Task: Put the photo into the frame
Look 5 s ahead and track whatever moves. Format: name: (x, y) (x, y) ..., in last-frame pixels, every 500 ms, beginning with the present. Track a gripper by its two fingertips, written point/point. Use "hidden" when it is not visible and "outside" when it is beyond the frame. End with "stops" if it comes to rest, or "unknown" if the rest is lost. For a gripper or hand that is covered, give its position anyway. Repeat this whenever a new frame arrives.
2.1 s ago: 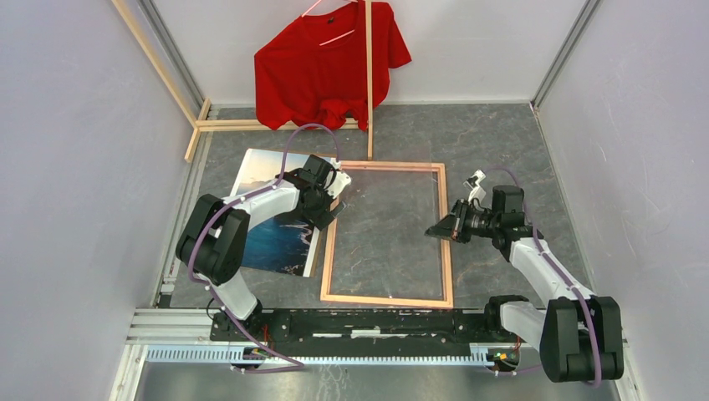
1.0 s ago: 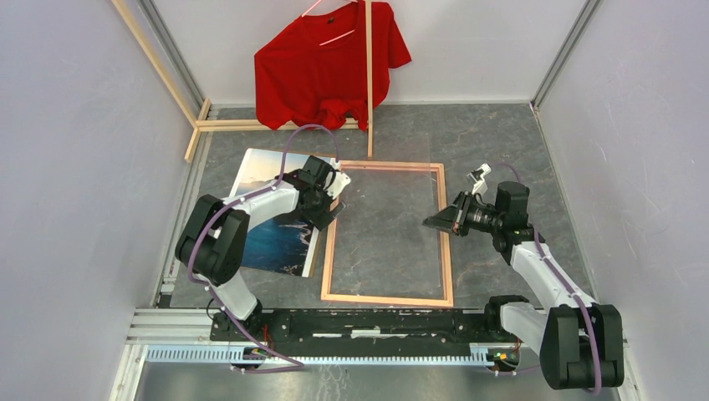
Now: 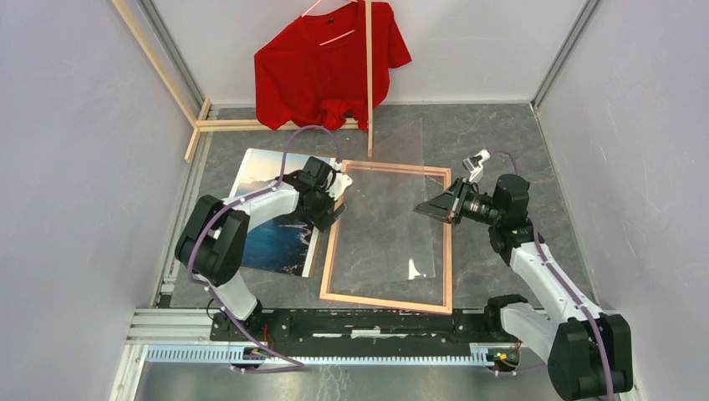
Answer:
clear plastic sheet: (381, 214) (380, 213) (381, 223) (383, 228) (385, 231) (385, 233) (385, 234) (385, 232) (383, 229) (382, 226) (380, 224)
robot's right gripper: (415, 208)/(415, 208) (417, 209)/(417, 209) (418, 220)/(418, 220) (424, 229)/(424, 229) (427, 236)/(427, 236) (428, 238)/(428, 238) (429, 239)/(429, 239) (428, 234)/(428, 234) (424, 233)/(424, 233) (420, 227)/(420, 227) (415, 224)/(415, 224)

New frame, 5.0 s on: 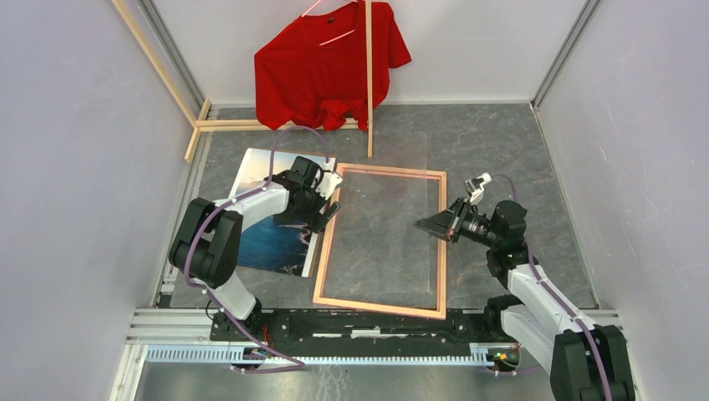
clear plastic sheet: (380, 224) (377, 221) (379, 222) (381, 227) (382, 231) (383, 234) (384, 236) (384, 236) (384, 236) (385, 237) (391, 235)
robot's right gripper: (415, 224)/(415, 224) (408, 220)/(408, 220) (412, 223)/(412, 223) (421, 230)/(421, 230) (422, 233)/(422, 233) (417, 234)/(427, 241) (418, 243)/(437, 251) (417, 243)/(439, 250) (416, 244)/(438, 251) (426, 221)/(453, 226) (431, 217)/(456, 225)

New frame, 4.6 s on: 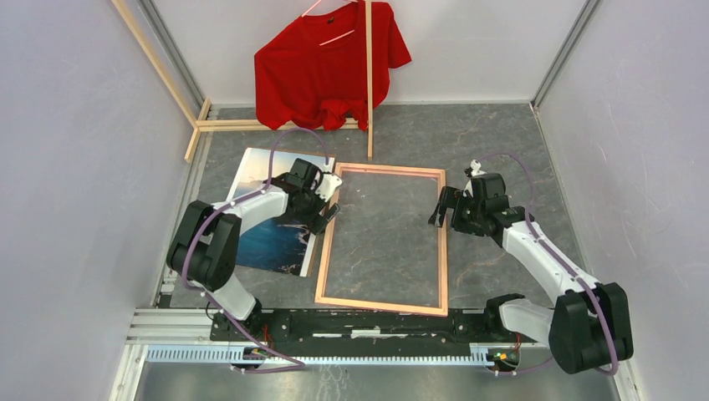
wooden picture frame: (385, 237) (393, 235) (398, 229) stops
clear plastic sheet: (385, 237) (393, 235) (398, 229) stops
robot's left gripper: (304, 213)/(323, 230) (314, 205)/(332, 222) (318, 200)/(336, 218) (315, 202)/(334, 220) (222, 173)/(250, 181) (192, 187)/(221, 190) (199, 189)/(226, 191) (205, 186)/(232, 189) stops
robot's right gripper: (429, 221)/(457, 227) (431, 215)/(456, 225) (432, 202)/(455, 212) (436, 195)/(461, 206) (358, 179)/(386, 177) (304, 205)/(331, 200) (310, 193)/(337, 192) (309, 181)/(335, 184) (309, 179)/(334, 183) (307, 183)/(333, 182) (306, 192)/(332, 185)

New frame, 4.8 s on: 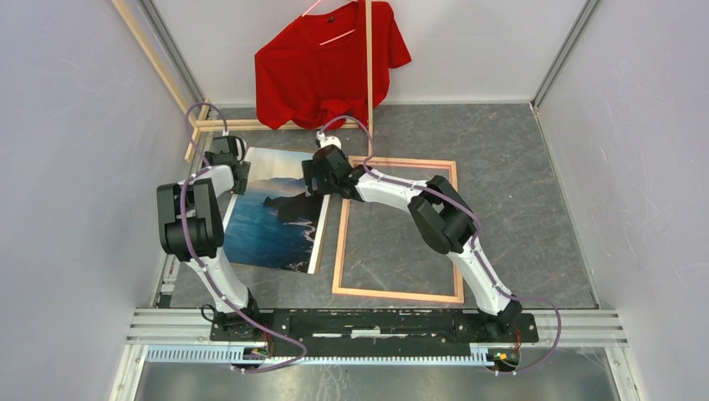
robot's right gripper: (307, 188)/(333, 183) (306, 206)/(331, 199) (311, 190)/(337, 189) (314, 178)/(340, 180) (313, 172)/(339, 174) (311, 177)/(337, 175) (310, 184)/(336, 179) (309, 186)/(335, 179) (309, 187)/(334, 179) (301, 184)/(326, 175) (304, 178)/(331, 171)

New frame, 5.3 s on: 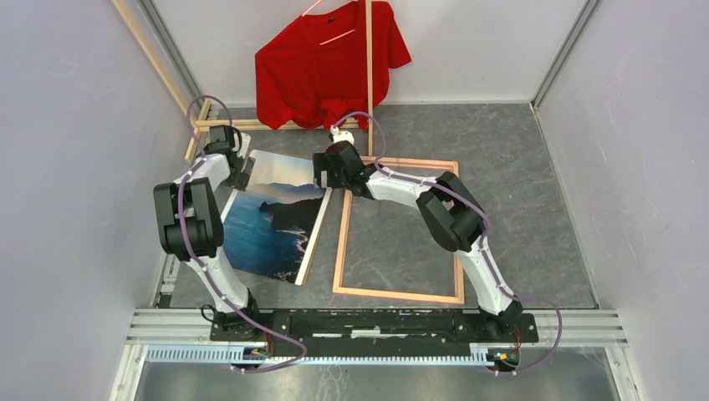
robot's left gripper: (211, 180)/(237, 187) (216, 175)/(242, 179) (218, 160)/(244, 161) (227, 162)/(252, 164) (235, 166)/(259, 169) stops
robot's right gripper: (316, 179)/(342, 176) (316, 177)/(342, 177) (317, 174)/(342, 176) (319, 173)/(344, 176) (319, 172)/(343, 176) (314, 175)/(337, 176) (312, 180)/(336, 179) (311, 179)/(335, 178) (309, 182)/(333, 179) (300, 182)/(324, 176) (313, 173)/(333, 172)

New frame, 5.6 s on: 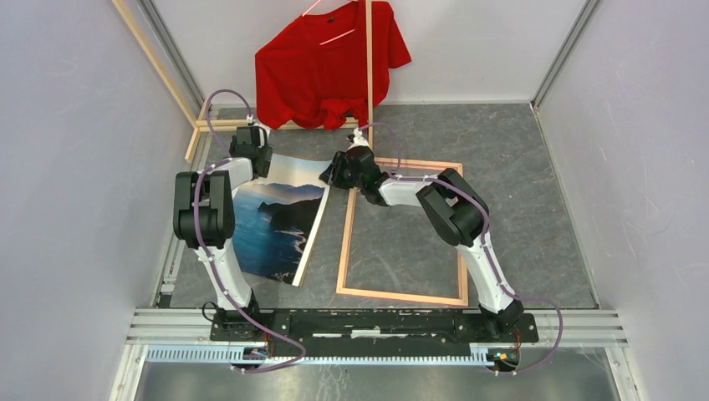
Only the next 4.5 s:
coastal landscape photo: (271, 215) (282, 220) (410, 167) (490, 190) (472, 229) (437, 238) (419, 235) (413, 232) (407, 230) (407, 230)
robot's left gripper: (236, 165)/(258, 170) (232, 176)/(260, 184) (232, 187)/(261, 195) (233, 189)/(262, 197) (234, 190)/(263, 198) (235, 194)/(264, 202) (256, 192)/(283, 203) (262, 193)/(288, 204) (264, 200)/(289, 211) (264, 201)/(289, 212)
robot's right gripper: (321, 176)/(328, 178) (325, 170)/(325, 170) (459, 127)/(459, 127) (473, 124)/(473, 124) (411, 208)/(411, 208) (380, 196)/(380, 196) (387, 177)/(387, 177) (398, 171)/(398, 171) stops

